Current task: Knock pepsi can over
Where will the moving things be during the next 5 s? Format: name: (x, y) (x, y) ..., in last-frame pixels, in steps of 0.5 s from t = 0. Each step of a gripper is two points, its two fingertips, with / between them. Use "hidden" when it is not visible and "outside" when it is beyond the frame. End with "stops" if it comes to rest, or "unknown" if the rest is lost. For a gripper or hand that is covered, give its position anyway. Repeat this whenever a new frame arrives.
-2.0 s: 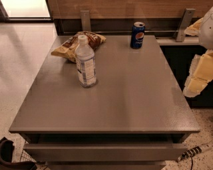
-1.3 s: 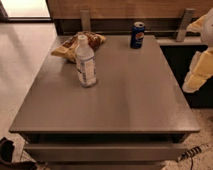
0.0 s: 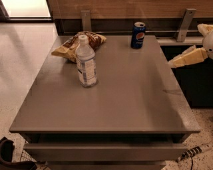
white robot gripper with yellow fingers: (170, 64)/(199, 27) (166, 59)/(197, 24) (160, 55)/(189, 25) (151, 51)/(177, 26) (143, 48)/(166, 28) (138, 47)/(160, 29) (133, 46)/(155, 28) (131, 41)/(144, 27) (131, 38)/(136, 31) (130, 38)/(135, 31) (129, 38)/(134, 31)

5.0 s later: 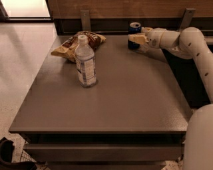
blue pepsi can: (134, 36) (135, 34) (138, 30) (140, 30) (141, 33) (143, 37) (139, 43) (132, 49) (130, 50) stops
white robot gripper with yellow fingers: (129, 38)/(134, 31) (129, 36)/(134, 29) (132, 33)/(135, 26) (133, 33)/(136, 25) (135, 38)/(137, 29) (137, 42)/(138, 33) (133, 48)/(135, 40) (127, 54)/(130, 44) (125, 56)/(128, 46) (125, 56)/(127, 46) (124, 58)/(127, 45)

